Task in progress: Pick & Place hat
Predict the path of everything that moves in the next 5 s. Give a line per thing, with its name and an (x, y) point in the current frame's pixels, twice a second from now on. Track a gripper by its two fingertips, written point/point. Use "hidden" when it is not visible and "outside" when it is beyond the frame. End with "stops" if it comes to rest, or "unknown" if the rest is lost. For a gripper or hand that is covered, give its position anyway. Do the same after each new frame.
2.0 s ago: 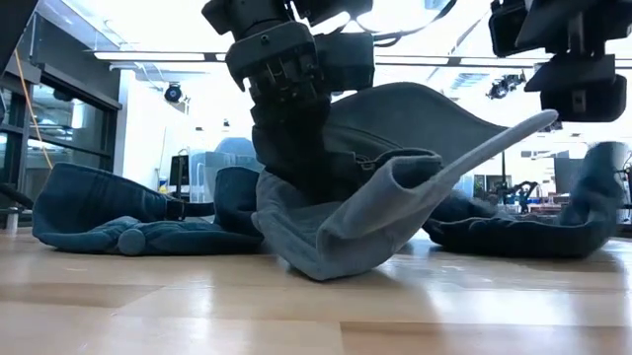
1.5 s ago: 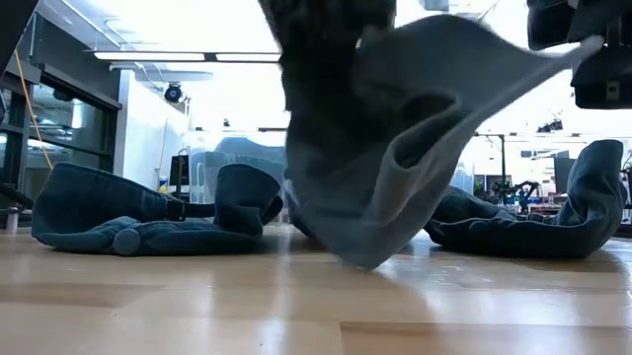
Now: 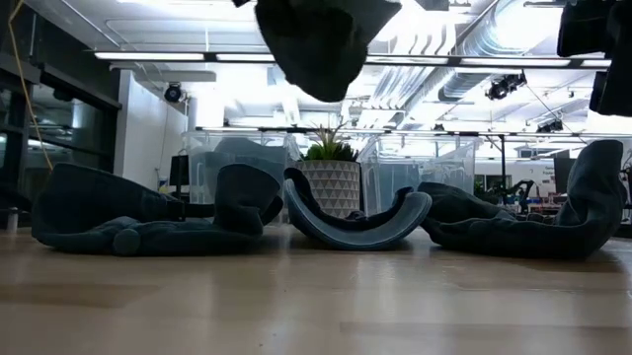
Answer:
gray baseball cap: (324, 22) (288, 18) (267, 56) (254, 87) (247, 113) (239, 132) (233, 142) (235, 148) stops
robot's left gripper: (306, 30)/(306, 30) (272, 25)/(272, 25) (253, 61)/(253, 61) (246, 93)/(246, 93) (246, 112)/(246, 112) (245, 130)/(245, 130) (237, 141)/(243, 133) (234, 138)/(245, 125) (237, 121)/(248, 111) (250, 113)/(254, 108) (248, 117)/(254, 121)
robot's right gripper: (614, 85)/(605, 113) (592, 94)/(586, 117) (557, 92)/(555, 113) (533, 83)/(535, 103) (522, 83)/(526, 103) (523, 85)/(528, 105) (523, 95)/(530, 113) (523, 97)/(530, 115) (523, 99)/(530, 116) stops

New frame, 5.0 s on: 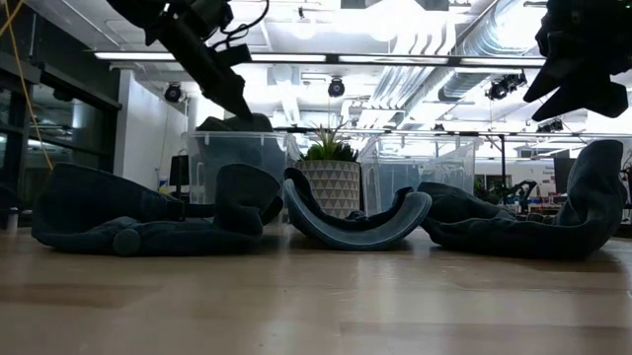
gray baseball cap: (235, 150) (235, 150) (236, 151) (236, 151) (236, 152) (236, 155) (237, 159) (238, 162) (241, 164) stops
robot's left gripper: (248, 117)/(254, 121) (251, 130)/(253, 131) (261, 106)/(261, 106) (264, 103)/(264, 103) (245, 118)/(245, 118) (231, 114)/(231, 114) (221, 124)/(221, 124) (212, 149)/(212, 149) (223, 110)/(223, 110) (200, 79)/(200, 79) (138, 78)/(138, 78)
robot's right gripper: (525, 103)/(532, 119) (524, 103)/(532, 119) (524, 103)/(532, 119) (525, 105)/(532, 121) (524, 108)/(532, 123) (525, 116)/(533, 129) (526, 117)/(534, 130) (527, 117)/(534, 130) (530, 117)/(536, 130) (533, 118)/(538, 131) (540, 122)/(542, 133)

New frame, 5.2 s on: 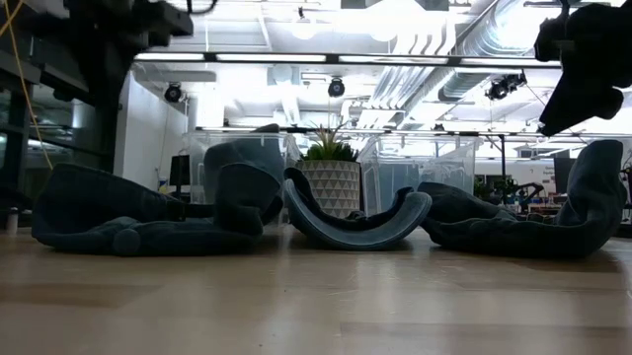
dark blue baseball cap: (154, 215) (154, 215) (154, 215) (157, 214) (158, 214) (155, 214) (153, 211) (147, 194) (154, 170) (185, 131) (231, 91)
robot's left gripper: (113, 106)/(114, 106) (93, 152)/(100, 151) (111, 162)/(154, 137) (123, 216)/(166, 203) (110, 237)/(151, 233) (115, 239)/(118, 239) (112, 238)/(113, 238) (114, 204)/(114, 204) (143, 148)/(143, 148) (176, 100)/(176, 100) (215, 69)/(215, 69)
robot's right gripper: (541, 123)/(543, 134) (546, 124)/(546, 135) (547, 124)/(546, 135) (550, 125)/(549, 136) (554, 129)/(552, 139) (554, 129)/(553, 139) (558, 129)/(556, 139) (564, 128)/(561, 140) (547, 114)/(545, 128) (466, 56)/(467, 78) (396, 44)/(394, 75)

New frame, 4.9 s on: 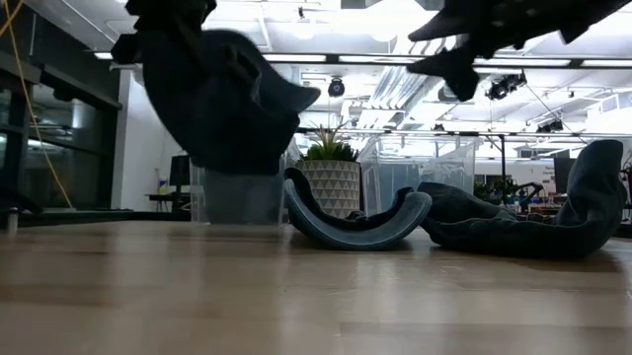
dark blue baseball cap: (224, 99) (259, 62) (275, 51) (290, 39) (306, 28) (318, 24) (323, 22) (327, 20) (334, 45) (360, 70) (387, 94)
robot's left gripper: (211, 74)/(211, 74) (241, 44)/(241, 44) (267, 23)/(267, 23) (283, 10)/(283, 10) (286, 4)/(286, 4) (307, 3)/(307, 3) (307, 3)/(307, 2) outside (280, 12)/outside (244, 19)/outside (243, 20)/outside
robot's right gripper: (408, 42)/(406, 69) (360, 31)/(359, 70) (350, 5)/(345, 46) (345, 15)/(341, 46) (342, 27)/(342, 49) (343, 39)/(343, 44) (345, 41)/(345, 41) (356, 38)/(356, 38) (369, 53)/(369, 53) (413, 66)/(413, 66) (431, 85)/(431, 85)

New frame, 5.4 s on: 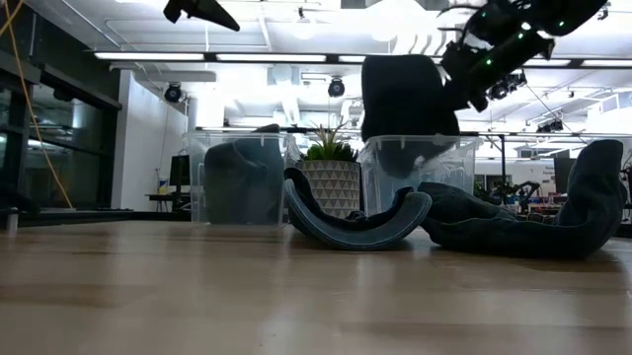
dark blue baseball cap: (408, 113) (410, 127) (413, 141) (414, 154) (412, 165) (407, 178) stops
robot's left gripper: (244, 22)/outside (244, 23)/outside (244, 24)/outside (244, 24)/outside (241, 29)/(263, 5) (241, 30)/(262, 5) (237, 35)/(259, 10) (252, 86)/(281, 59) (268, 157)/(307, 133) (287, 196)/(327, 172) (289, 197)/(327, 174)
robot's right gripper: (426, 112)/(426, 112) (416, 142)/(416, 142) (427, 156)/(427, 156) (427, 156)/(429, 156) (424, 144)/(432, 146) (432, 121)/(441, 123) (432, 102)/(433, 103) (444, 80)/(444, 80) (464, 63)/(464, 64) (469, 50)/(465, 65) (471, 52)/(467, 70)

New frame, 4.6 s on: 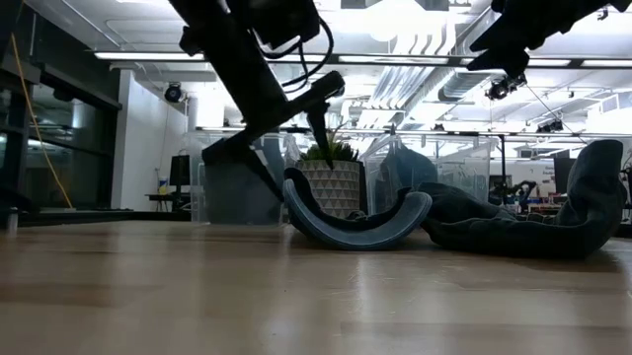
blue baseball cap: (357, 214) (357, 214) (357, 214) (353, 213) (344, 210) (346, 183) (353, 143) (366, 118) (384, 102) (395, 89) (399, 85)
robot's left gripper: (291, 194)/(331, 170) (291, 208)/(331, 186) (293, 229)/(335, 206) (313, 219)/(315, 218) (309, 203)/(309, 203) (316, 177)/(316, 177) (331, 135)/(331, 135) (345, 110)/(345, 110) (359, 96)/(359, 96) (368, 88)/(368, 88) (368, 87)/(368, 87)
robot's right gripper: (470, 50)/(466, 68) (471, 52)/(467, 70) (470, 58)/(467, 75) (470, 58)/(468, 75) (476, 49)/(470, 72) (491, 35)/(470, 62) (437, 59)/(412, 75) (405, 57)/(378, 68) (391, 77)/(366, 88) (387, 81)/(361, 96) (375, 87)/(374, 88)

